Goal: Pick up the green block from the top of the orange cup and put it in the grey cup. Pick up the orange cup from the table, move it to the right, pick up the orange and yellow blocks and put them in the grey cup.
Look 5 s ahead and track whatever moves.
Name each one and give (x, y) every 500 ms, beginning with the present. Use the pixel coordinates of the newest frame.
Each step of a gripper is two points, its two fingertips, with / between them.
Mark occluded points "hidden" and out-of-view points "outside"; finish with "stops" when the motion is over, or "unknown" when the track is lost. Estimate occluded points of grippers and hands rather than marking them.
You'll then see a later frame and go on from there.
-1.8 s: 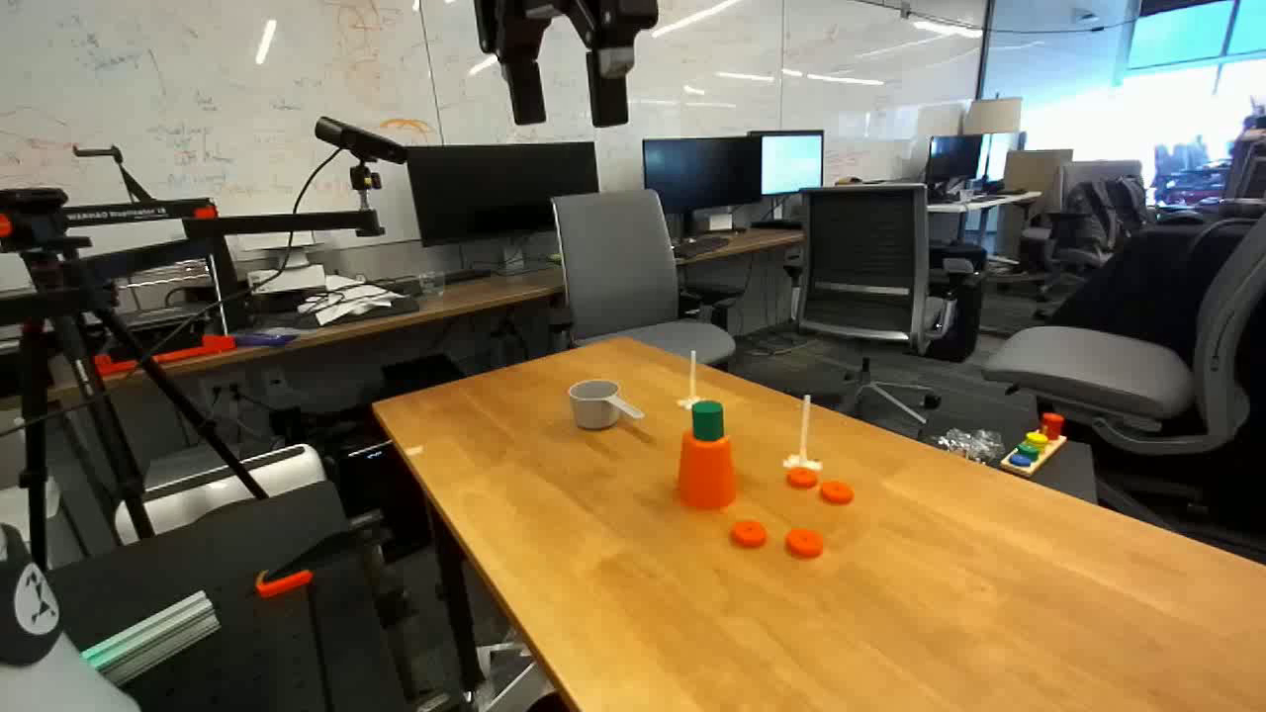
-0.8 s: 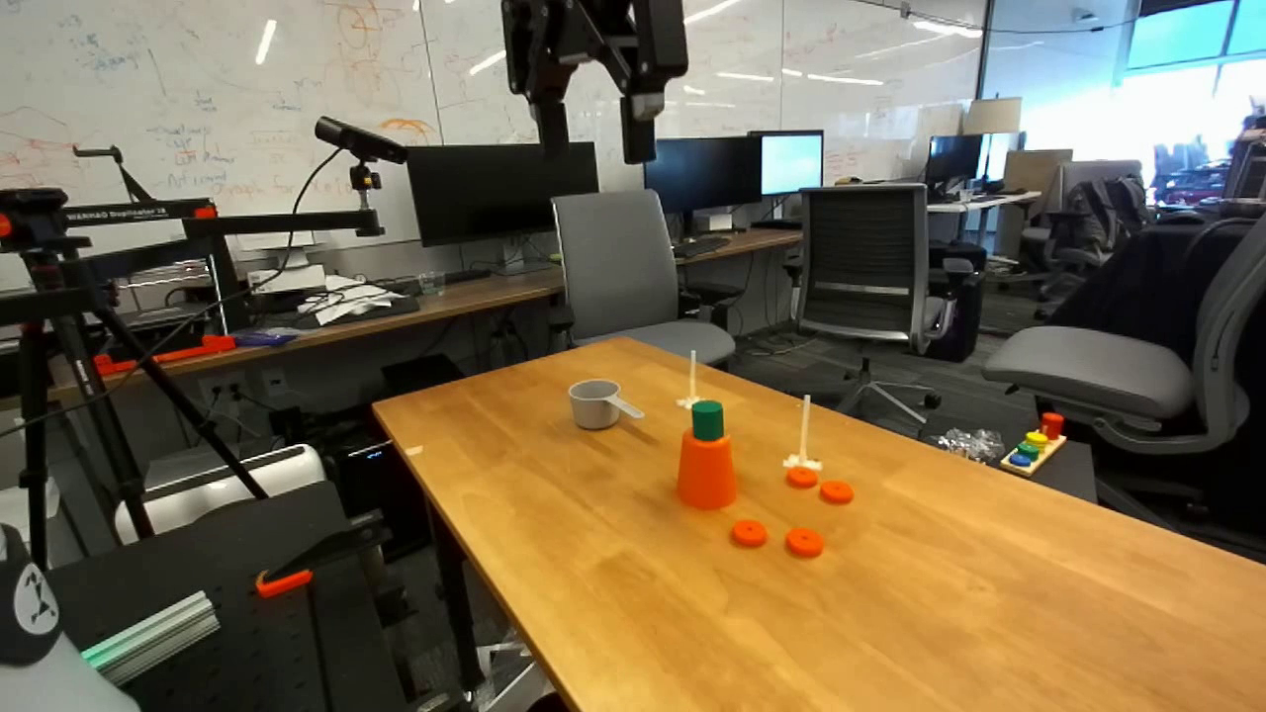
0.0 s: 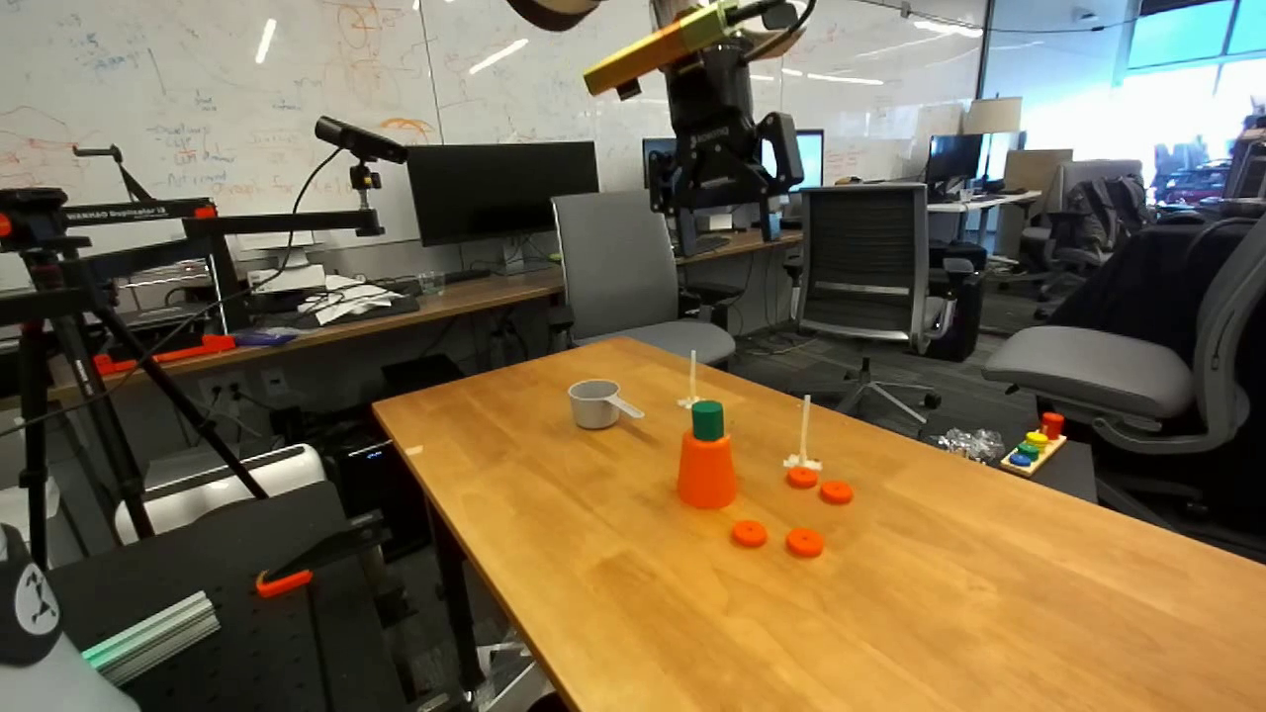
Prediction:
green cylindrical block: (708, 421) (708, 421) (708, 421) (708, 421) (708, 421) (708, 421) (722, 423) (722, 414) (688, 356) (629, 330) (603, 352)
gripper: (772, 241)/(693, 254) (777, 302)/(705, 307) (743, 350)/(676, 348) (721, 382)/(655, 378) (743, 392)/(675, 391) (750, 403)/(683, 402) (746, 424)/(704, 422) (740, 417)/(709, 413) (704, 357)/(677, 353) (642, 327)/(616, 325) (616, 356)/(589, 356)

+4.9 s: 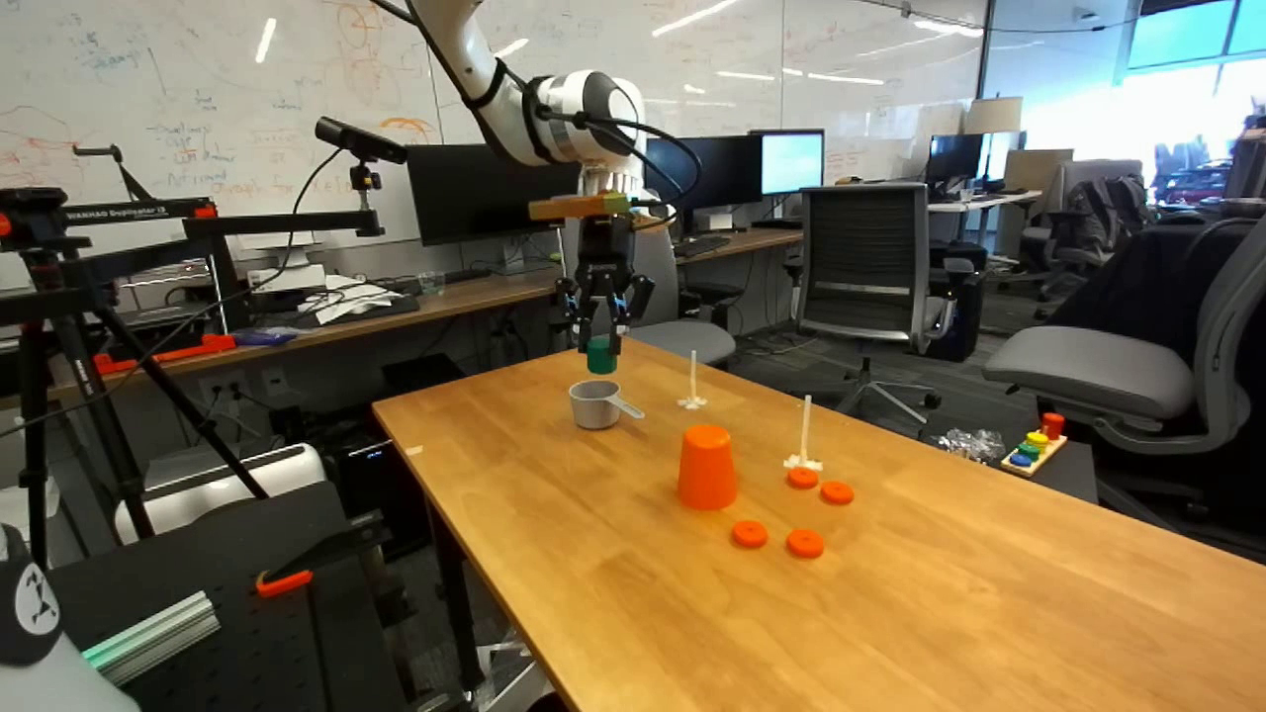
green cylindrical block: (601, 354) (614, 339) (607, 326) (601, 313) (625, 291) (638, 279) (643, 271) (652, 267) (658, 266) (661, 265) (653, 276)
gripper: (615, 354)/(588, 353) (630, 335)/(602, 341) (622, 308)/(593, 317) (619, 301)/(589, 307) (641, 280)/(612, 290) (651, 262)/(625, 278) (656, 256)/(629, 271) (668, 254)/(641, 267) stops

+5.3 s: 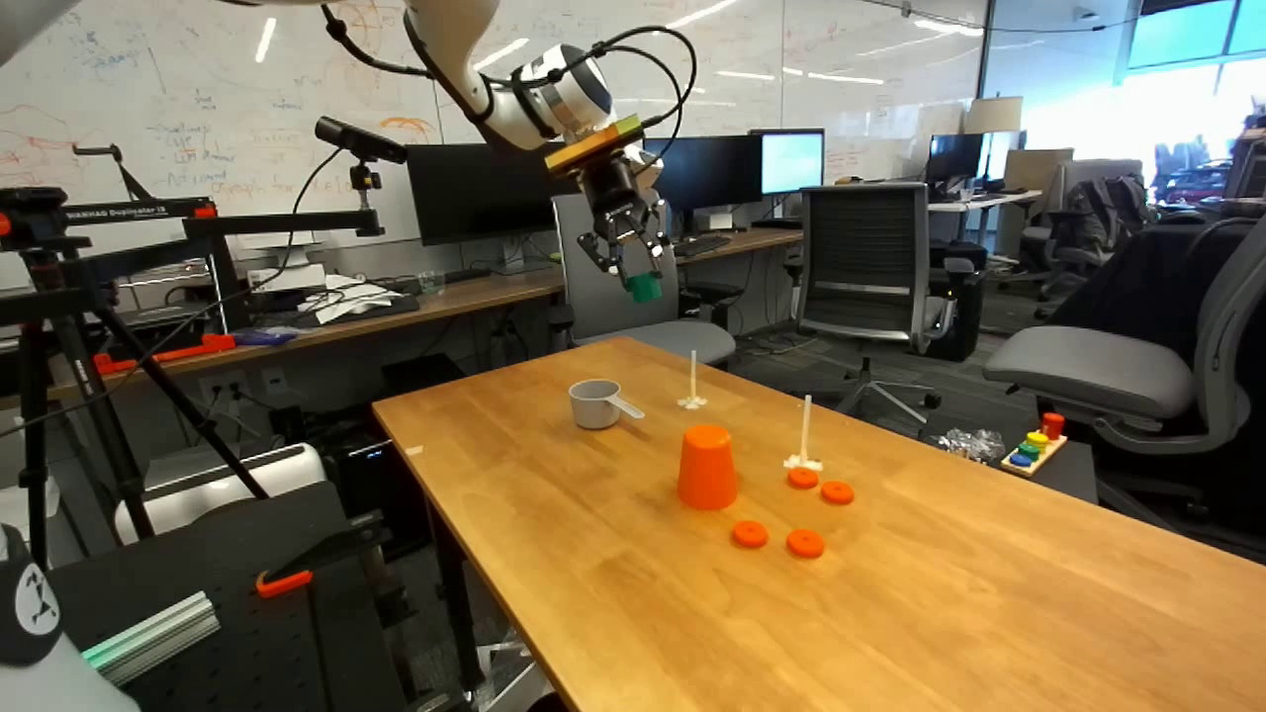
green cylindrical block: (645, 287) (616, 325) (605, 360) (597, 388) hidden hidden hidden hidden hidden hidden hidden
gripper: (660, 274)/(633, 287) (632, 314)/(606, 324) (620, 350)/(595, 359) (612, 366)/(586, 374) (624, 348)/(575, 365) (669, 300)/(617, 320) (711, 264)/(655, 283) (715, 257)/(656, 277) (688, 264)/(628, 288) (694, 268)/(637, 290) (706, 289)/(655, 303)

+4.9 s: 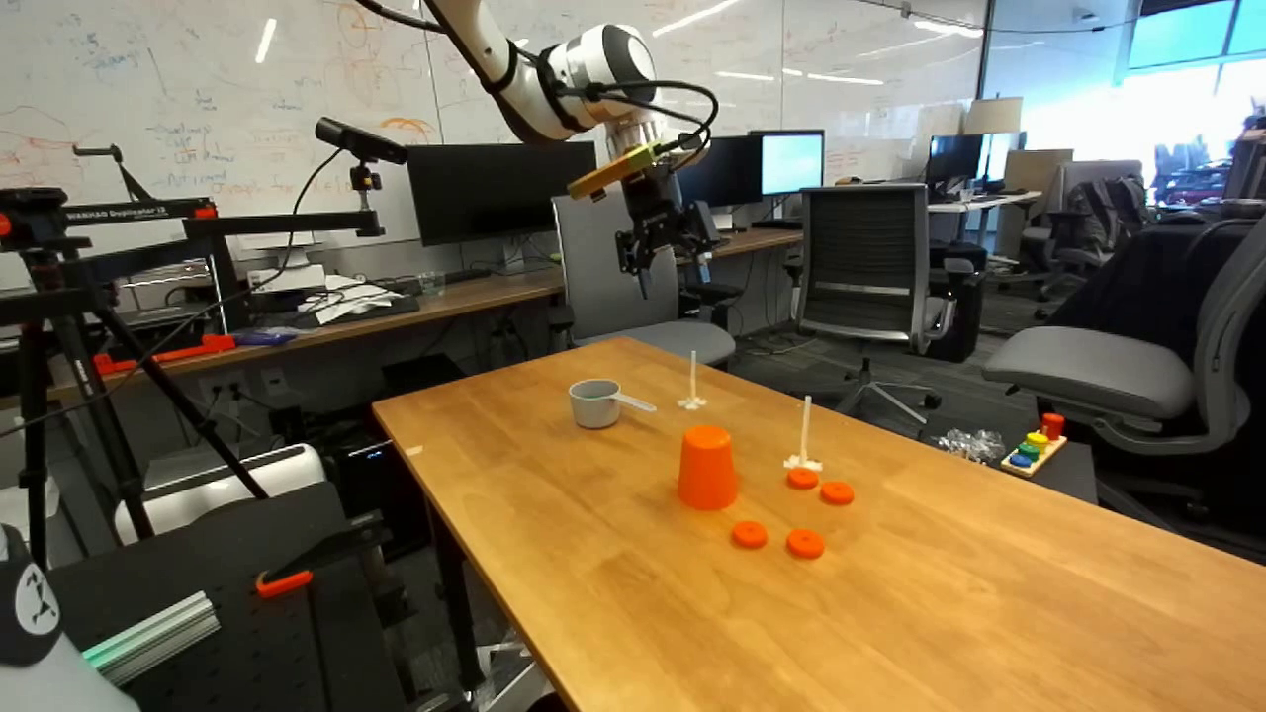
orange cup: (706, 469) (706, 469) (706, 469) (706, 469) (706, 469) (706, 469) (706, 469) (706, 469) (704, 467) (715, 428) (730, 340)
gripper: (705, 283)/(654, 298) (728, 330)/(675, 338) (729, 377)/(674, 372) (720, 397)/(668, 384) (734, 421)/(683, 405) (729, 435)/(681, 415) (735, 440)/(687, 420) (735, 453)/(687, 432) (725, 464)/(690, 448) (735, 430)/(698, 416) (752, 328)/(714, 320)

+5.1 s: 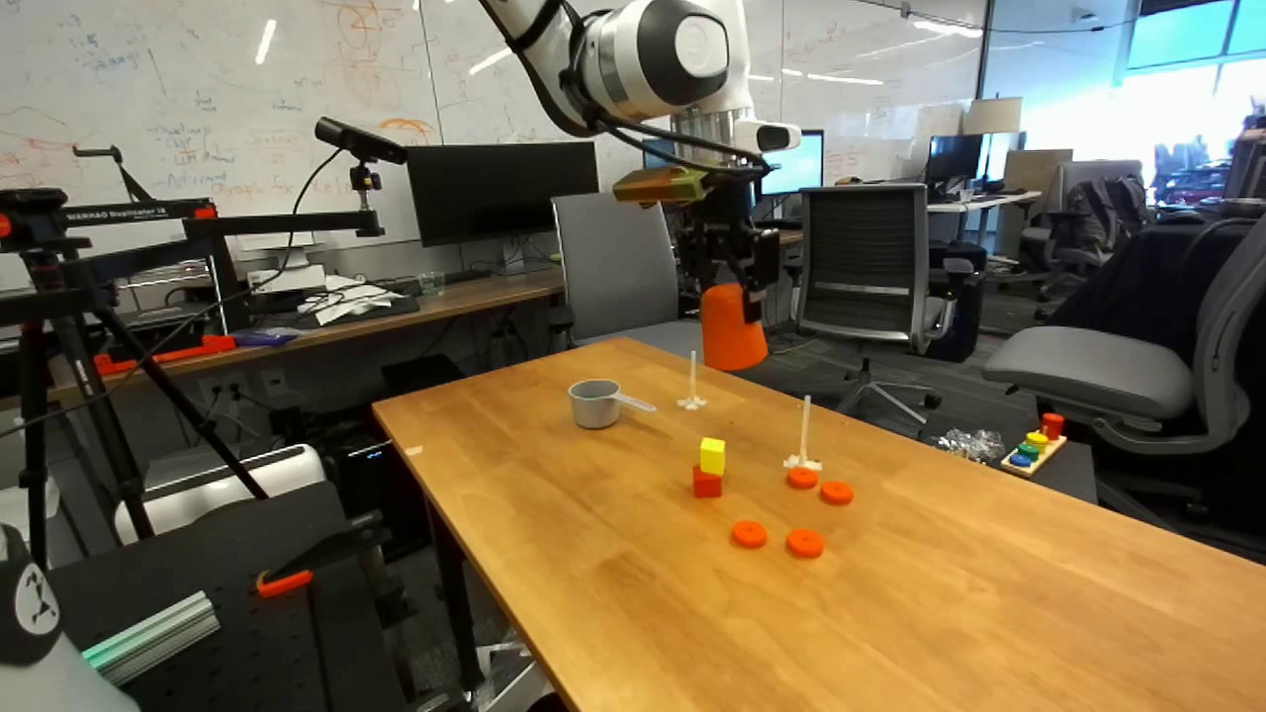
orange cup: (732, 328) (756, 332) (775, 434) (772, 534) (773, 589) (779, 577) stops
gripper: (753, 321)/(714, 314) (776, 321)/(735, 312) (805, 429)/(762, 403) (792, 542)/(755, 501) (799, 609)/(764, 562) (807, 525)/(756, 481) (766, 382)/(714, 365) (723, 412)/(671, 395) (733, 440)/(678, 426) (743, 455)/(685, 442) (749, 469)/(689, 456)

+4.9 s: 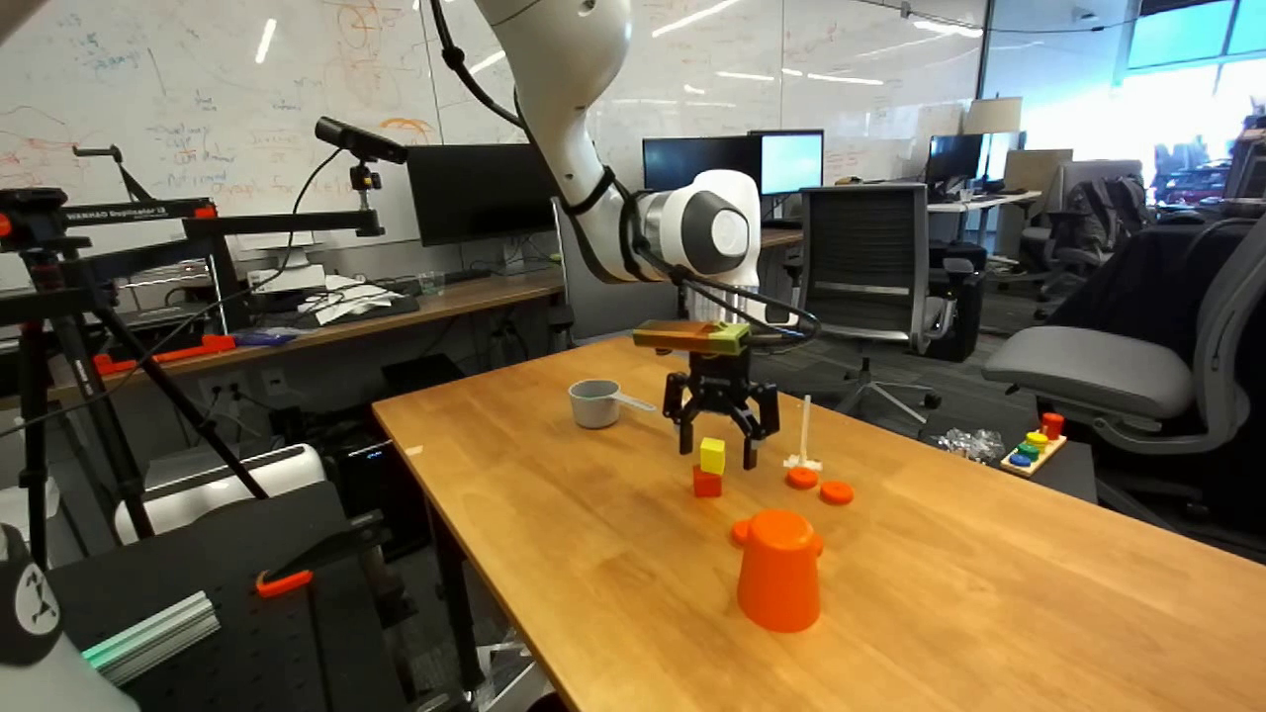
yellow block: (712, 457) (713, 457) (726, 459) (734, 457) (734, 394) (680, 318) (611, 326) (593, 360) (590, 369) (587, 377) (586, 384)
red-orange block: (708, 481) (709, 481) (724, 487) (730, 482) (732, 421) (682, 342) (611, 348) (596, 383) (595, 389) stops
gripper: (748, 468)/(689, 455) (751, 479)/(691, 465) (742, 484)/(710, 477) (750, 484)/(718, 476) (751, 417)/(719, 412) (701, 333)/(673, 333) (627, 343)/(602, 343) (608, 376)/(582, 377) (616, 382)/(591, 383) (622, 373)/(585, 375) (626, 364)/(580, 367)

